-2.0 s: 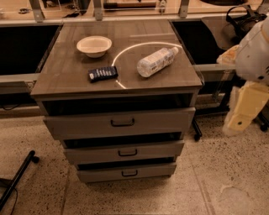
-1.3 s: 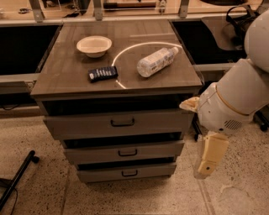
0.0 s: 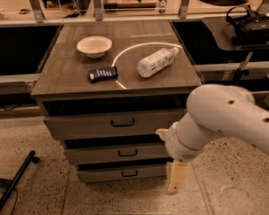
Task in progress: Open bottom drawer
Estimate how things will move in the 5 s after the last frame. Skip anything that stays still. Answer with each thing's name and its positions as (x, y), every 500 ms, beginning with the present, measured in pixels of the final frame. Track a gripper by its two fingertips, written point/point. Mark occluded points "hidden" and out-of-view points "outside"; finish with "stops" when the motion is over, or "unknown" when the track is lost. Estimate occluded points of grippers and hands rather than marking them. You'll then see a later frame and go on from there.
robot gripper with yellow fingers: (156, 132)/(171, 193) (148, 139)/(162, 197) (143, 144)/(156, 199) (142, 156)/(155, 208) (142, 163)/(154, 213) (140, 169)/(152, 213) (139, 170)/(151, 213) (143, 173)/(153, 213) (146, 175)/(155, 213) (148, 176)/(156, 213) (150, 178)/(157, 213)

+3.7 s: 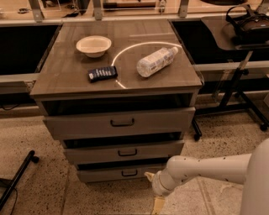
grey drawer with black handle: (127, 171) (127, 171) (127, 171) (127, 171) (127, 171) (127, 171) (127, 171) (127, 171) (127, 172) (127, 174) (127, 179)
robot gripper with yellow fingers: (145, 173)/(154, 213) (147, 175)/(155, 213) (149, 177)/(156, 213) (150, 176)/(156, 213) (147, 170)/(154, 207) (145, 165)/(153, 199) (145, 161)/(151, 195) (147, 160)/(151, 193) (148, 163)/(150, 188) (148, 167)/(149, 181) (149, 176)/(149, 186)

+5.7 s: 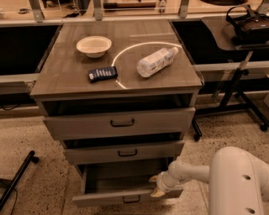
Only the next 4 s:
grey drawer with black handle: (127, 184) (128, 185) (128, 187) (128, 187) (128, 188) (128, 190) stops
robot gripper with yellow fingers: (149, 181)/(151, 195) (150, 178)/(155, 204) (150, 176)/(158, 213) (152, 187)/(156, 212) (153, 192)/(154, 207) (153, 198)/(156, 210) (153, 199)/(156, 211) (162, 187)/(167, 213) (171, 175)/(178, 213)

